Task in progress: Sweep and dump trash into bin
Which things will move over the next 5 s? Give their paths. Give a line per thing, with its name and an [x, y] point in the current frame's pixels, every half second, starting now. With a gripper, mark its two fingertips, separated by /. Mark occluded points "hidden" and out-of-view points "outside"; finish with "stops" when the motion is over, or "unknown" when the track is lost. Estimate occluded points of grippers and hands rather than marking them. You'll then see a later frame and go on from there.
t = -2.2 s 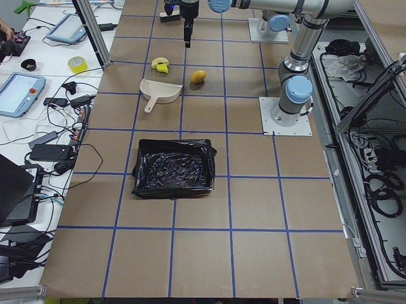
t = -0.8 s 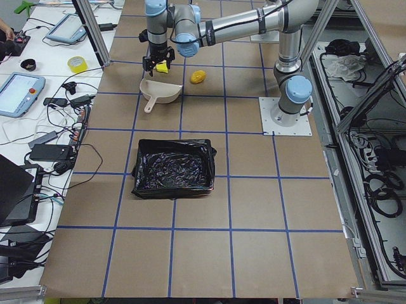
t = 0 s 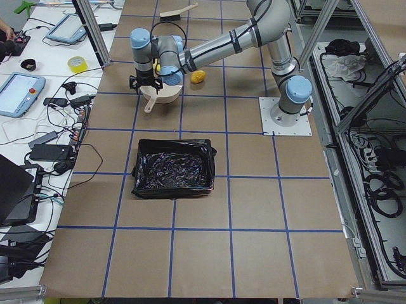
hand brush with black bristles: [174, 14] [174, 14] [174, 14] [174, 14] [175, 14] [175, 14] [172, 17] [171, 24] [172, 36] [172, 48] [171, 57]
robot's left gripper: [139, 94]/[157, 94] [144, 99]/[160, 98] [147, 102]/[163, 100] [148, 103]/[163, 101] [149, 103]/[163, 103] [152, 104]/[159, 104] stops
robot's right gripper: [184, 0]/outside [185, 6]/[180, 0] [188, 10]/[183, 4] [192, 13]/[187, 8] [192, 13]/[190, 11] [191, 11]/[190, 9] [188, 12]/[187, 10] [188, 25]/[188, 23] [190, 38]/[189, 35] [190, 49]/[190, 46] [187, 59]/[187, 56]

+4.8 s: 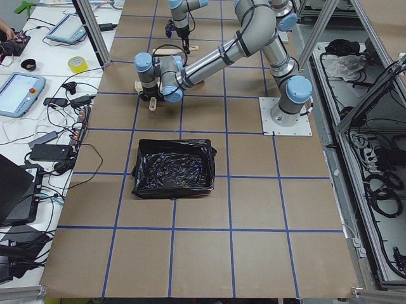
beige dustpan: [155, 90] [156, 91] [156, 91] [156, 91] [157, 91] [168, 93] [179, 94] [190, 96] stops
hand brush with black bristles: [171, 54] [171, 62] [170, 69] [171, 67] [173, 66] [182, 63] [191, 61] [200, 58] [200, 63] [201, 68] [201, 73]
yellow sponge piece: hidden hidden [159, 84] [160, 85] [161, 87] [173, 89] [184, 92] [195, 94] stops
orange-yellow potato-like lump: [198, 77] hidden hidden hidden hidden hidden hidden hidden hidden hidden [197, 90]
robot's left gripper: [155, 104]/[156, 104] [155, 104]/[156, 104] [157, 104]/[158, 104] [157, 104]/[158, 104] [157, 105]/[158, 105] [164, 108]/[166, 108] [183, 108]/[185, 108] [189, 110]/[190, 110] stops
robot's right gripper: [189, 55]/[189, 52] [186, 65]/[187, 62] [186, 76]/[187, 73] [187, 83]/[188, 80] [189, 76]/[190, 73] [189, 50]/[189, 47] [205, 49]/[205, 46] [218, 60]/[218, 58] [219, 71]/[219, 68] [216, 81]/[216, 78] [215, 88]/[216, 85]

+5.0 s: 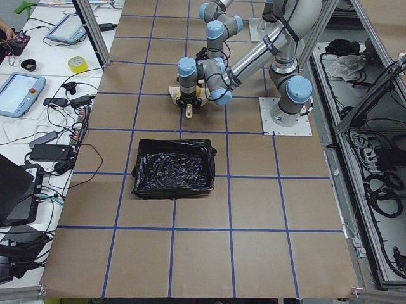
beige dustpan: [190, 96] [186, 96] [183, 96] [174, 97] [161, 98] [163, 122] [169, 148] [175, 150] [181, 151] [186, 152] [170, 131]
hand brush with black bristles: [201, 73] [194, 62] [186, 50] [178, 33] [169, 8] [167, 4] [168, 6] [169, 9] [171, 11] [172, 14] [174, 14]
curved croissant: hidden hidden hidden [168, 96] [155, 98] [159, 121] [166, 147] [166, 155] [165, 163] [164, 171] [164, 170]
yellow sponge piece: [195, 94] hidden hidden hidden [160, 102] [168, 123] [178, 148] [179, 160] [181, 172] [183, 183] [183, 184]
orange-yellow potato-like lump: [197, 90] hidden hidden hidden hidden hidden [174, 135] [180, 143] [187, 152] [193, 161] [193, 158]
robot's left gripper: [189, 111]/[190, 111] [187, 111]/[188, 111] [183, 111]/[184, 112] [178, 108]/[179, 108] [168, 109]/[170, 109] [180, 146]/[182, 145] [190, 165]/[192, 164] [200, 179]/[202, 178] [193, 164]/[195, 163] [190, 160]/[192, 159] [171, 149]/[173, 149]
robot's right gripper: [215, 88]/[216, 85] [214, 85]/[215, 82] [207, 67]/[208, 63] [195, 33]/[195, 30] [186, 9]/[186, 6] [185, 5]/[185, 3] [185, 8]/[185, 6] [186, 11]/[186, 9] [188, 14]/[188, 12] stops

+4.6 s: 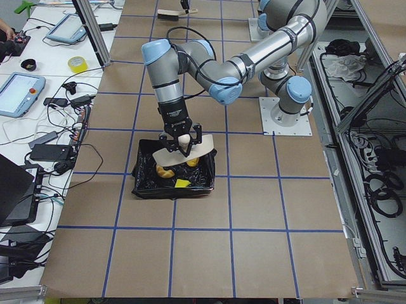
beige dustpan: [184, 150] [165, 124] [147, 99] [146, 92] [146, 86] [151, 88] [154, 90] stops
robot's left gripper: [187, 159]/[189, 158] [165, 144]/[167, 144] [146, 113]/[148, 113] [145, 98]/[147, 98] [145, 100]/[146, 100] [150, 102]/[151, 103] [151, 103]/[153, 103] [148, 99]/[159, 100] [151, 81]/[165, 80] [164, 65]/[177, 56] [181, 58]/[186, 46]
robot's right gripper: [188, 15]/[188, 11] [188, 16]/[188, 11] [183, 5]/outside outside outside outside outside outside stops

